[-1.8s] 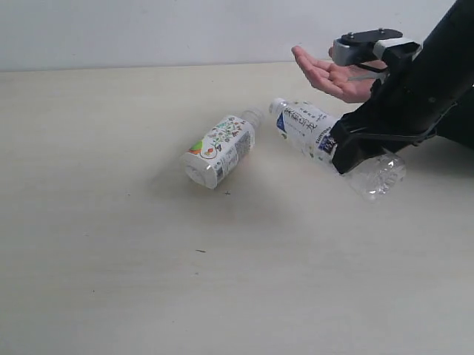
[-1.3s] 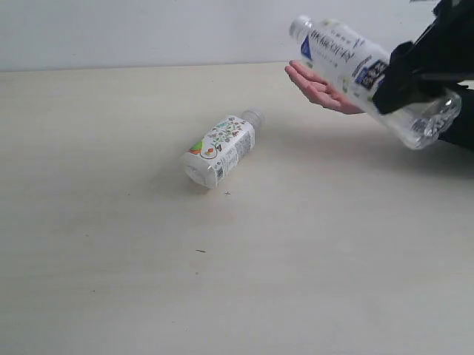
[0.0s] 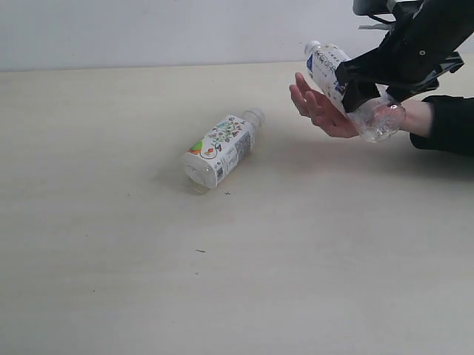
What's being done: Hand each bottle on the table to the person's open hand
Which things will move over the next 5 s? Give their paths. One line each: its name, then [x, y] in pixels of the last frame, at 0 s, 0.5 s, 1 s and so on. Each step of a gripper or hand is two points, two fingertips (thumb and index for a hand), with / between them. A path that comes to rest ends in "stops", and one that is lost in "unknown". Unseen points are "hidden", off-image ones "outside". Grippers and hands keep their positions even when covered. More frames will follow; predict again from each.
person's hand: [335, 65]/[298, 74] [337, 62]/[299, 71] [338, 61]/[299, 69] outside outside outside [425, 0]/[372, 0] [348, 45]/[306, 52] [327, 63]/[287, 75] [326, 69]/[285, 83] [325, 69]/[285, 83]
robot's right gripper: [347, 107]/[387, 102] [339, 104]/[389, 100] [452, 55]/[454, 55] outside outside outside outside outside stops

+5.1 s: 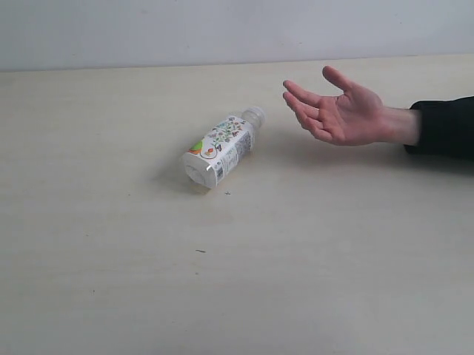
bottle with colourful floral label: [223, 149] [223, 149] [223, 149] [223, 149] [223, 149] [223, 149] [223, 149] [221, 148] [259, 131] [325, 104] [359, 99]
person's hand: [325, 70]/[285, 83] [324, 70]/[285, 84] [323, 71]/[287, 82] [323, 73]/[290, 81] [322, 74]/[291, 81] [320, 76]/[289, 83] [320, 77]/[289, 85] [319, 77]/[289, 86] [322, 79]/[291, 89] [327, 81]/[295, 93] [331, 88]/[300, 104]
robot's left gripper: outside outside outside outside [195, 88]/[231, 100] [206, 97]/[247, 117] [198, 112]/[238, 126] [197, 131]/[236, 146] [194, 134]/[229, 141] [289, 58]/[345, 43] [325, 64]/[373, 42]

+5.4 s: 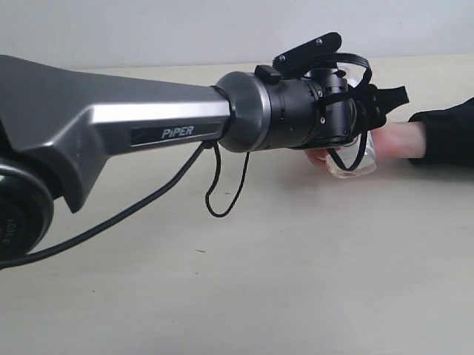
bottle with colourful floral label: [349, 121] [346, 126] [345, 121] [342, 96] hidden hidden hidden hidden hidden hidden hidden
person's hand: [333, 100]/[304, 118] [332, 104]/[302, 126] [333, 98]/[301, 121] [341, 73]/[300, 90] outside outside outside outside outside outside outside
robot's left gripper: [308, 110]/[349, 93] [304, 115]/[352, 95] [304, 109]/[354, 89] [308, 71]/[363, 51] outside [273, 11]/[274, 11] outside [101, 21]/[102, 21] outside outside outside

